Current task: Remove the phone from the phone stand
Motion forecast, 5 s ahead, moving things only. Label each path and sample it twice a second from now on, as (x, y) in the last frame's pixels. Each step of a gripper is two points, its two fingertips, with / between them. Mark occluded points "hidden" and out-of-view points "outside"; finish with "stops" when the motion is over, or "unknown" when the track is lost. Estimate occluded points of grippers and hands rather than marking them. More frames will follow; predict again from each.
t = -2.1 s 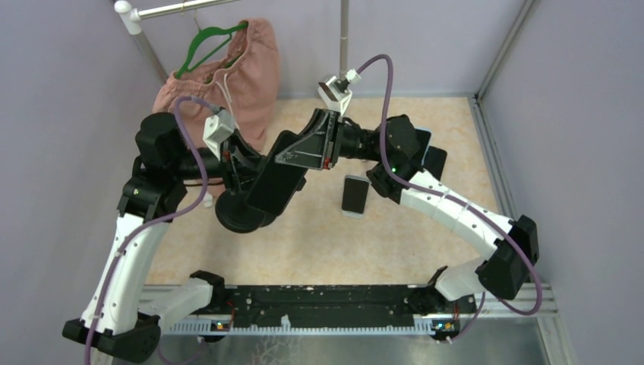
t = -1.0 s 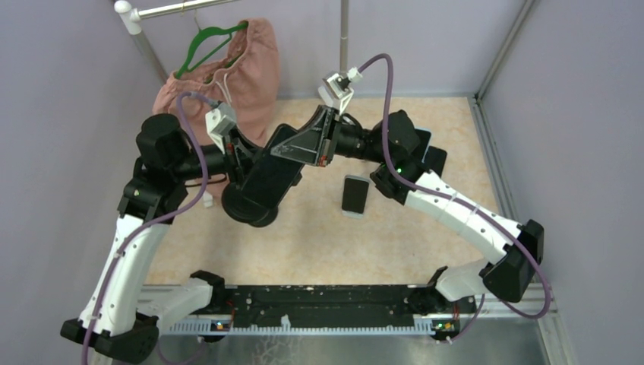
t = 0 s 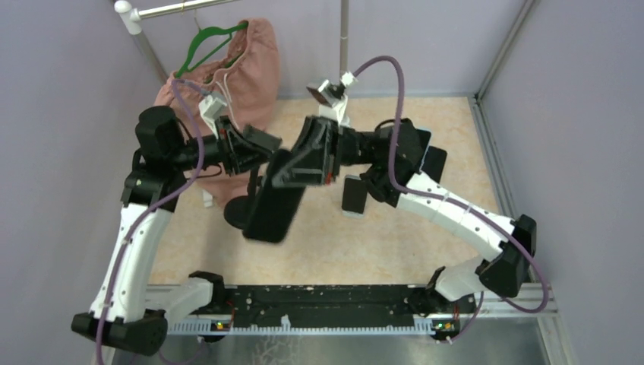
black phone: (275, 196) (347, 228) (411, 97) (482, 82) (474, 123) (443, 166) (440, 172) (440, 174) (439, 181) (439, 187) (441, 190)
black round-base phone stand: (250, 181) (252, 173) (259, 148) (281, 125) (286, 140) (289, 148) (293, 150) (302, 162) (314, 168) (321, 171) (321, 171)
left gripper: (271, 149)/(269, 157) (270, 146)/(269, 152) (272, 119)/(270, 126) (296, 99)/(295, 105) (304, 117)/(303, 123) (306, 125)/(305, 131) (308, 129)/(307, 135) (309, 139)/(309, 146) (298, 131)/(303, 148) (279, 128)/(288, 148) (259, 130)/(268, 149)
right gripper: (272, 179)/(277, 176) (351, 221)/(341, 216) (413, 82)/(416, 87) (488, 85)/(490, 80) (480, 125)/(478, 118) (450, 162)/(447, 157) (449, 166)/(445, 161) (449, 169)/(444, 163) (451, 179)/(443, 169) (461, 188)/(447, 171) (461, 191)/(441, 170)

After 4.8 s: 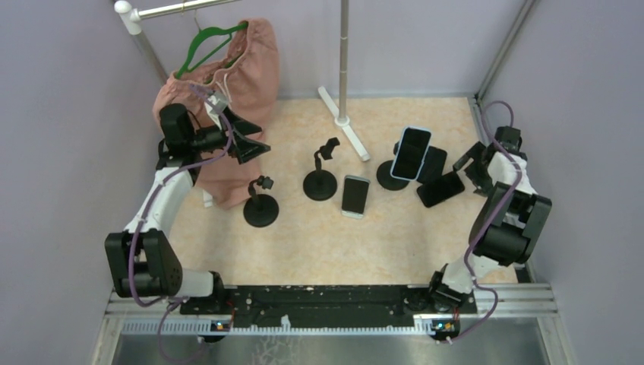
black phone: (441, 190) (441, 190) (443, 191) (447, 194) (452, 184) (453, 177) stops
phone in light blue case: (411, 153) (411, 153) (411, 153) (411, 153) (411, 153) (411, 153) (408, 169) (397, 240) (393, 261) stops
tall black clamp phone stand: (399, 166) (399, 166) (399, 166) (399, 166) (399, 166) (399, 166) (399, 171) (396, 208) (394, 222) stops
left gripper: (262, 129)/(271, 148) (256, 131)/(264, 149) (255, 129)/(263, 149) (254, 128)/(262, 149) (253, 127)/(261, 147) (252, 128)/(260, 148) (246, 131)/(254, 149) (238, 130)/(248, 148) stops
right gripper: (475, 192)/(454, 167) (441, 190)/(421, 174) (449, 204)/(424, 183) (455, 208)/(429, 185) (457, 198)/(433, 182) (454, 183)/(433, 167) (449, 155)/(432, 139) (424, 147)/(403, 141) (389, 170)/(372, 165) (363, 191)/(352, 185) (356, 188)/(347, 182)

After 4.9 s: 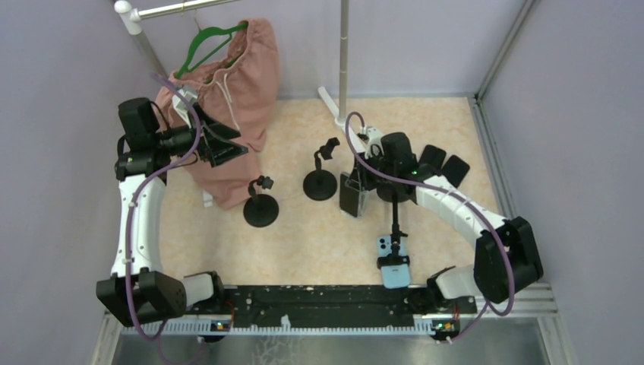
silver-edged black phone: (349, 195) (339, 197) (391, 159) (449, 174) (454, 200) (453, 206) (448, 211) (447, 208) (447, 210) hidden hidden
left gripper: (240, 134)/(249, 150) (241, 135)/(248, 150) (242, 136)/(249, 152) (243, 137)/(249, 153) (243, 137)/(249, 153) (243, 135)/(249, 150) (242, 129)/(247, 145) (240, 124)/(246, 139) (238, 123)/(245, 137) (238, 126)/(246, 139) (245, 130)/(252, 150)
right gripper: (357, 188)/(347, 182) (349, 188)/(342, 182) (404, 157)/(400, 151) (462, 177)/(461, 170) (466, 202)/(465, 195) (459, 211)/(459, 204) (460, 232)/(448, 200) (437, 204)/(423, 185) (412, 206)/(397, 195) (402, 224)/(389, 218) (397, 220)/(388, 216)

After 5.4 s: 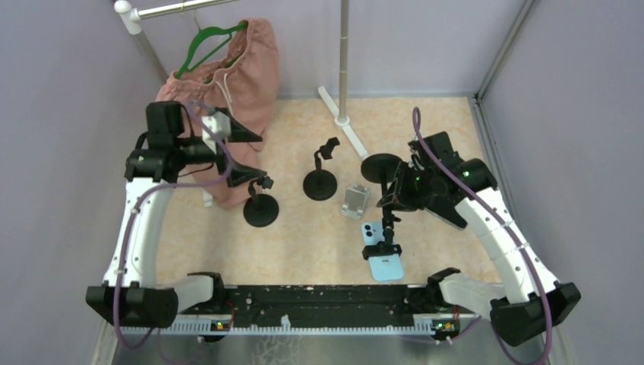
phone in light blue case: (382, 251) (350, 240) (344, 246) (344, 245) (346, 236) (345, 170) (315, 105) (299, 80) (302, 90) (306, 100) (306, 128)
tall black clamp phone stand: (384, 203) (334, 191) (321, 198) (319, 200) (315, 199) (317, 188) (302, 147) (293, 133) (296, 140) (299, 147) (301, 171)
left gripper: (263, 139)/(267, 173) (278, 163)/(294, 199) (309, 166)/(317, 195) (315, 178)/(317, 194) (313, 189)/(313, 197) (316, 182)/(317, 190) (317, 159)/(317, 166) (317, 154)/(316, 160) (316, 162)/(315, 168) (316, 171)/(315, 177) (313, 175)/(312, 182)
right gripper: (388, 208)/(379, 204) (340, 195)/(332, 191) (326, 201)/(317, 197) (329, 198)/(314, 193) (335, 185)/(311, 179) (378, 82)/(364, 69) (368, 104)/(360, 97) (344, 122)/(340, 118) (324, 102)/(324, 103) (304, 83)/(309, 88) (305, 112)/(310, 117)

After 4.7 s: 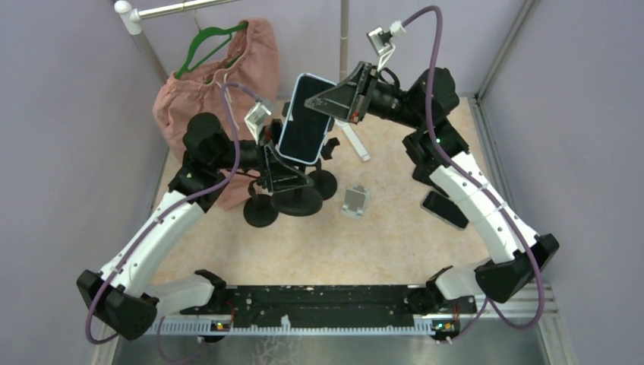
phone in light blue case: (306, 119) (306, 136) (309, 153) (305, 156) (299, 157) (303, 160) (307, 165) (311, 188) (356, 222) (377, 158) (394, 153)
tall black clamp phone stand: (301, 164) (301, 176) (301, 189) (297, 190) (293, 188) (295, 186) (296, 186) (294, 177) (295, 177) (300, 199) (302, 217)
left gripper: (313, 179)/(312, 186) (312, 172)/(311, 178) (314, 173)/(313, 180) (309, 172)/(308, 179) (304, 169)/(303, 176) (305, 168)/(304, 175) (306, 168)/(305, 175) (304, 167)/(303, 174) (304, 175)/(303, 180) (312, 189)/(311, 197) (315, 205)/(314, 214)
right gripper: (305, 102)/(310, 107) (304, 121)/(309, 125) (307, 140)/(312, 144) (302, 143)/(307, 147) (296, 145)/(301, 149) (300, 147)/(305, 151) (304, 152)/(310, 156) (309, 175)/(314, 175) (360, 211)/(358, 203) (378, 144)/(381, 148) (396, 140)/(401, 146)

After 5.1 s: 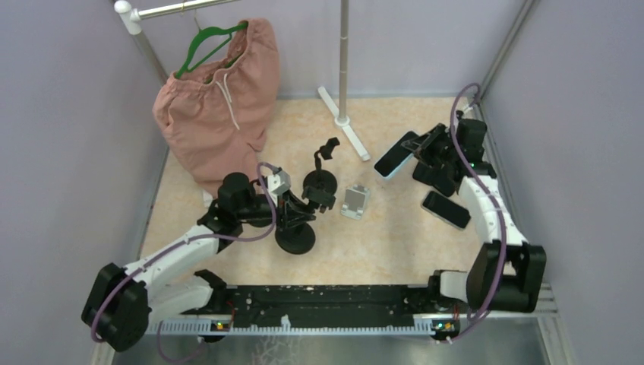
phone in light blue case: (399, 155) (399, 170) (397, 170) (392, 161) (396, 163) stops
tall black clamp phone stand: (303, 222) (320, 216) (326, 215) (325, 215) (319, 212) stops
left gripper: (316, 210)/(315, 218) (329, 206)/(328, 214) (333, 207)/(333, 216) (317, 188)/(324, 220) (306, 179)/(312, 208) (290, 134)/(301, 161) (229, 110)/(243, 128) (219, 161)/(231, 173) (231, 180)/(242, 190) (234, 196)/(245, 209) (247, 179)/(252, 194)
right gripper: (401, 143)/(406, 149) (405, 157)/(411, 163) (405, 157)/(410, 163) (397, 148)/(405, 156) (400, 149)/(413, 161) (406, 133)/(424, 144) (419, 136)/(436, 148) (426, 182)/(447, 188) (424, 197)/(449, 198) (411, 195)/(437, 198) (413, 180)/(439, 183)

